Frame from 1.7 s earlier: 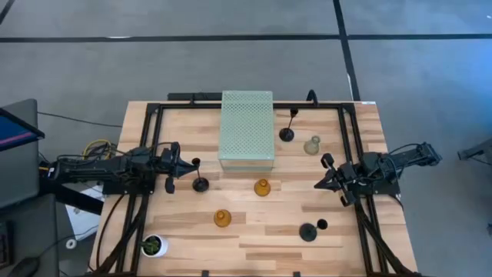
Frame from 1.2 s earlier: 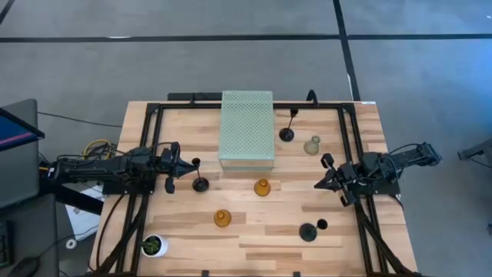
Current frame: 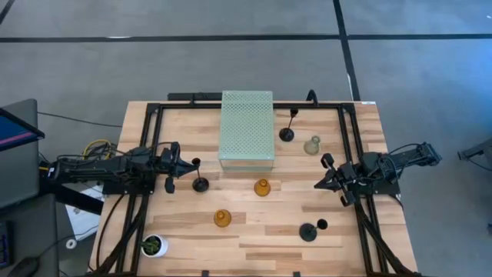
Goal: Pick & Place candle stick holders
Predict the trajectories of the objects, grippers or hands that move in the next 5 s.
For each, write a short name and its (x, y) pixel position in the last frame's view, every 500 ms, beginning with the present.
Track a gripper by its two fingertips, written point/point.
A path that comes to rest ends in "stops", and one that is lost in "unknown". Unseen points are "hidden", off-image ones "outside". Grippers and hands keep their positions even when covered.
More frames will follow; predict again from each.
robot's left gripper: (197, 169)/(197, 169) (197, 171)/(197, 172) (194, 184)/(194, 184) (186, 188)/(186, 188) (189, 166)/(189, 167) (189, 161)/(189, 161) (195, 162)/(195, 162) (197, 160)/(197, 160) (196, 158)/(196, 159) (196, 158)/(196, 159) (200, 161)/(200, 161)
robot's right gripper: (314, 187)/(314, 187) (314, 187)/(314, 187) (314, 187)/(314, 187) (315, 186)/(315, 186) (315, 186)/(315, 186) (312, 178)/(312, 178) (311, 175)/(311, 175) (315, 162)/(315, 162) (317, 150)/(317, 150) (325, 184)/(325, 184) (323, 192)/(323, 192)

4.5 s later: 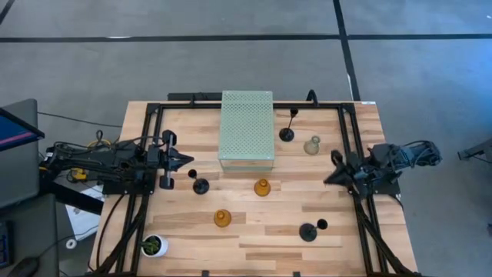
tall black candlestick holder: (313, 230) (313, 230) (313, 230) (313, 230) (313, 230) (313, 230) (313, 230) (310, 227) (298, 205) (286, 182) (281, 167)
robot's left gripper: (196, 158)/(196, 159) (200, 161)/(200, 161) (206, 166)/(206, 166) (212, 177)/(212, 177) (212, 177)/(212, 177) (212, 177)/(212, 177) (212, 177)/(212, 177) (212, 176)/(212, 177) (222, 172)/(222, 172) (252, 169)/(252, 170) (267, 149)/(267, 150)
robot's right gripper: (325, 184)/(325, 184) (323, 192)/(323, 192) (329, 207)/(329, 207) (328, 221)/(328, 221) (322, 220)/(321, 219) (313, 236)/(311, 226) (307, 236)/(306, 231) (304, 229)/(304, 228) (292, 208)/(292, 208) (279, 185)/(279, 185) (276, 172)/(276, 172)

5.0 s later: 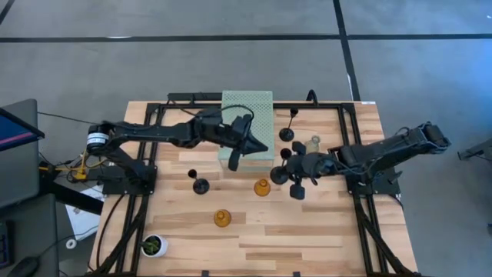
tall black candlestick holder: (281, 167) (281, 164) (280, 160) (280, 160) (280, 160) (280, 161) (273, 150) (256, 118) (241, 87) (237, 86) (232, 84)
robot's left gripper: (267, 149)/(267, 150) (274, 152)/(273, 157) (278, 149)/(277, 158) (287, 152)/(285, 160) (285, 155)/(285, 157) (285, 156)/(285, 157) (282, 152)/(282, 153) (261, 108)/(261, 109) (242, 76)/(242, 76) (229, 73)/(229, 73) (229, 75)/(229, 75)
robot's right gripper: (276, 172)/(276, 172) (275, 167)/(275, 167) (275, 167)/(275, 166) (275, 166)/(275, 166) (275, 166)/(275, 166) (275, 167)/(275, 166) (289, 171)/(288, 166) (301, 175)/(301, 175) (307, 179)/(307, 179) stops

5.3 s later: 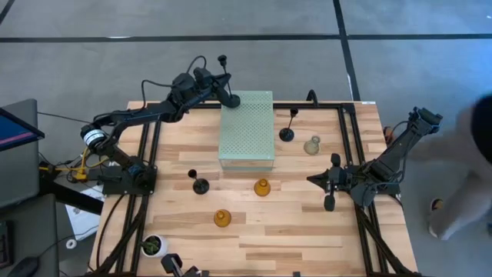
robot's left gripper: (230, 75)/(230, 76) (233, 78)/(233, 78) (232, 79)/(235, 81) (231, 77)/(236, 82) (225, 76)/(233, 83) (215, 83)/(222, 91) (219, 116)/(220, 121) (224, 154)/(224, 154) (216, 172)/(216, 173) (210, 161)/(210, 161) (210, 162)/(210, 162)

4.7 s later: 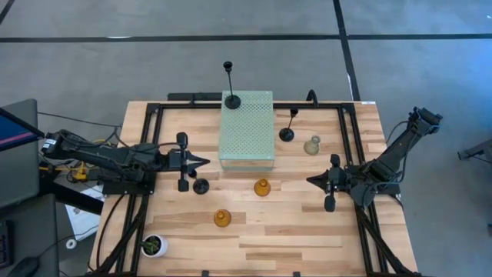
medium black candlestick holder: (289, 126) (289, 126) (289, 126) (289, 126) (289, 126) (289, 126) (289, 126) (289, 126) (289, 126) (285, 124) (268, 121)
robot's right gripper: (307, 179)/(307, 179) (307, 178)/(307, 178) (301, 164)/(301, 164) (291, 150)/(291, 150) (290, 142)/(292, 140) (287, 134)/(296, 128) (285, 131)/(292, 126) (287, 123)/(292, 121) (289, 120)/(290, 120) (289, 118)/(289, 118) (277, 113)/(277, 113)

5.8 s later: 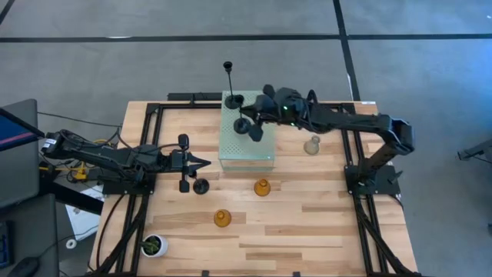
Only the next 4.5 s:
medium black candlestick holder: (241, 115) (246, 104) (250, 93) (252, 87) (250, 89) (249, 91) (246, 97) (240, 107) (236, 112) (234, 114)
robot's right gripper: (240, 110)/(240, 110) (247, 88)/(247, 88) (248, 85)/(248, 85) (251, 82)/(251, 82) (250, 81)/(250, 81) (249, 82)/(249, 82) (244, 91)/(244, 91) (241, 98)/(241, 98) (235, 103)/(235, 103) (238, 112)/(238, 112)

